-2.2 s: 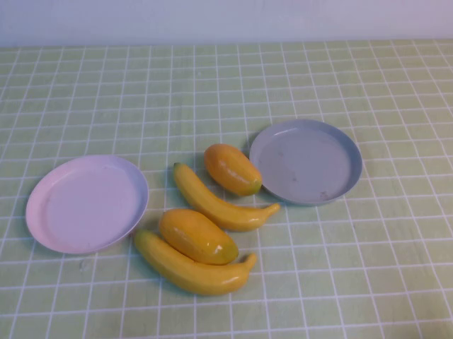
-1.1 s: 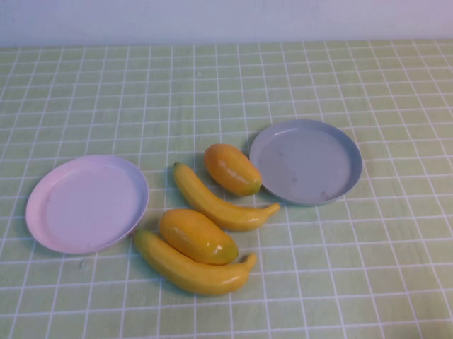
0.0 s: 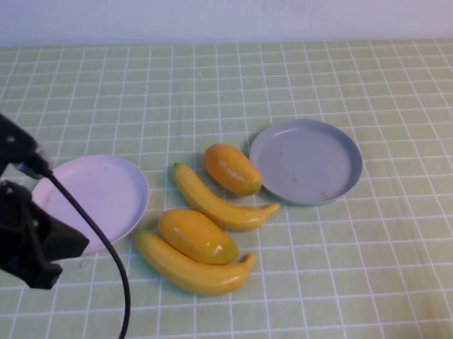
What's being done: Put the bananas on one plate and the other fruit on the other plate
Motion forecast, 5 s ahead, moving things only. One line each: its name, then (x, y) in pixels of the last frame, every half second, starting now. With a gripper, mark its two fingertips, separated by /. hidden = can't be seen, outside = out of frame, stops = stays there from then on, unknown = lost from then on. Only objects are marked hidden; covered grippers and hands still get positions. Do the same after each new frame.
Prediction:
yellow-orange papaya: (197, 236) (197, 236) (197, 236) (199, 234) (200, 232) (171, 226) (122, 218) (73, 210) (61, 200) (69, 192) (69, 194)
robot's left gripper: (76, 249)/(76, 249) (169, 222)/(169, 226) (213, 201)/(198, 245) (213, 213)/(197, 255) (210, 222)/(196, 255) (174, 172)/(190, 204) (49, 171)/(84, 179) (46, 193)/(79, 201) (59, 142)/(100, 152) (227, 101)/(224, 134) (248, 141)/(239, 170)

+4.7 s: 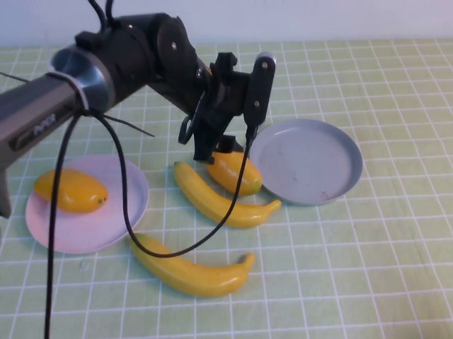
yellow-orange papaya: (71, 191) (67, 196) (68, 194) (69, 193) (69, 192) (69, 191) (67, 190) (67, 188) (72, 181) (76, 176) (78, 175)
orange papaya: (233, 169) (231, 168) (223, 166) (214, 139) (180, 146) (135, 182) (114, 204) (103, 219) (100, 216) (100, 217) (101, 221)
robot's left gripper: (246, 115)/(239, 146) (246, 148)/(237, 176) (242, 157)/(234, 183) (241, 134)/(240, 161) (173, 128)/(199, 144) (138, 165)/(165, 179) (103, 182)/(132, 191) (99, 194)/(128, 203) (92, 165)/(116, 171) (58, 138)/(58, 139) outside

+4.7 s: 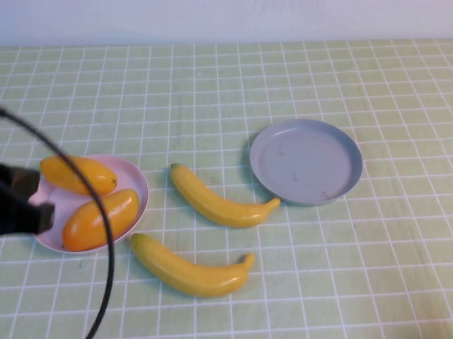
robot's left gripper: (28, 177)/(28, 177) outside outside outside outside stops
robot's right gripper: outside outside outside outside outside outside outside outside (409, 226)/(409, 226) (251, 263)/(255, 254) (190, 303)/(197, 264)

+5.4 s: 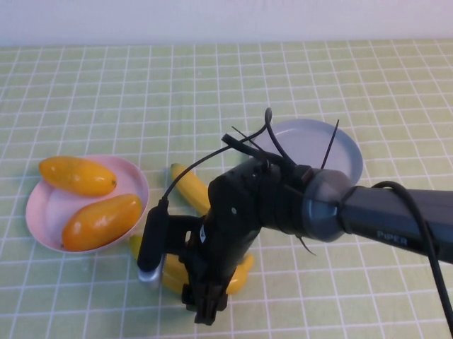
large yellow banana: (189, 273) (233, 222) (327, 131) (364, 120) (343, 134) (329, 143) (324, 146) stops
slimmer yellow banana: (219, 203) (219, 203) (219, 203) (219, 203) (219, 203) (219, 203) (219, 203) (219, 203) (219, 206) (220, 207) (239, 197)
robot's right gripper: (194, 306)/(199, 272) (197, 268)/(206, 245) (338, 126)/(359, 117) (334, 138)/(353, 135) (313, 151)/(331, 148) (308, 153)/(331, 149) (275, 112)/(299, 105) (192, 181)/(210, 160) (210, 223)/(224, 200) (218, 226)/(228, 210) (231, 174)/(248, 162)

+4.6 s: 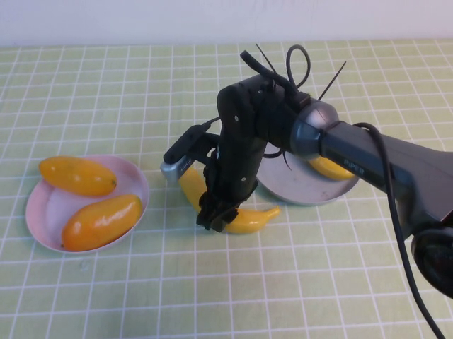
slimmer yellow banana: (220, 207) (244, 194) (268, 182) (292, 169) stops
robot's right gripper: (217, 225)/(228, 210) (245, 161)/(263, 151) (273, 169)/(291, 163) (272, 165)/(299, 156) (294, 130)/(295, 130) (388, 217)/(388, 217) (402, 222)/(402, 222) outside outside outside outside

